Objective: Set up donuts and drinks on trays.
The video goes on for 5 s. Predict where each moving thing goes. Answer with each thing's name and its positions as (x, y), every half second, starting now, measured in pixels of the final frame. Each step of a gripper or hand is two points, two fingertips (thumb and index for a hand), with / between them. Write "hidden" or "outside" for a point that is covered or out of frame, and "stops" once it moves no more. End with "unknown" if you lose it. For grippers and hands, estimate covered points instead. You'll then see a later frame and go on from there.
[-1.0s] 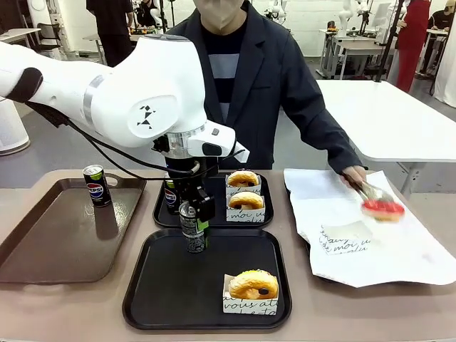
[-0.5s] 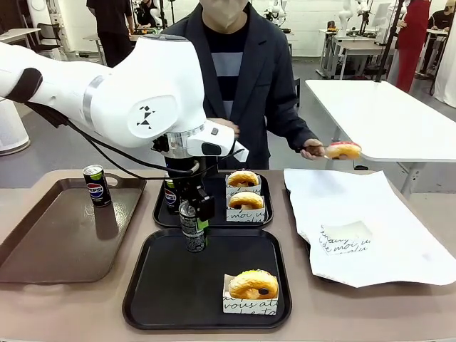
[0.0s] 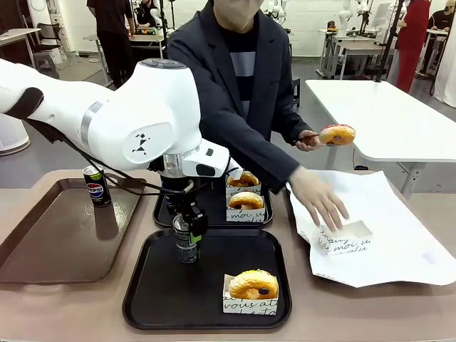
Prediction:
red-glazed donut: (337, 135) (322, 130) (306, 125) (287, 121) (254, 124) (222, 127) (216, 130) (237, 190) (248, 237) (247, 242) (247, 242)
white paper box with lettering: (346, 238) (296, 203) (246, 167) (206, 139) (208, 140) (209, 140) (219, 143) (241, 202) (248, 246) (247, 250) (247, 250)
metal tongs: (317, 140) (307, 137) (297, 134) (285, 130) (269, 127) (253, 124) (271, 117) (293, 119) (297, 123) (286, 124) (271, 123)
hand on the left: (332, 201)/(348, 217) (282, 176)/(293, 191) (232, 152)/(239, 165) (192, 132)/(196, 143) (193, 130)/(196, 141) (193, 128)/(197, 138) (199, 129)/(203, 140) (221, 184)/(223, 201) (229, 202)/(227, 220) (200, 176)/(195, 186) outside
hand on the right: (318, 137)/(317, 145) (307, 136)/(309, 143) (297, 136)/(301, 142) (286, 134)/(291, 140) (276, 128)/(275, 135) (265, 122)/(259, 130) (275, 124)/(276, 130) (289, 127)/(295, 133) (292, 127)/(297, 134) (281, 128)/(287, 136) (267, 129)/(273, 137)
robot's left gripper: (197, 239)/(187, 223) (193, 245)/(182, 230) (191, 248)/(181, 233) (192, 250)/(179, 231) (194, 246)/(176, 222) (163, 230)/(141, 209) (105, 208)/(78, 196) (103, 214)/(73, 205) (100, 209)/(70, 199) (88, 192)/(58, 193) (38, 146)/(26, 174)

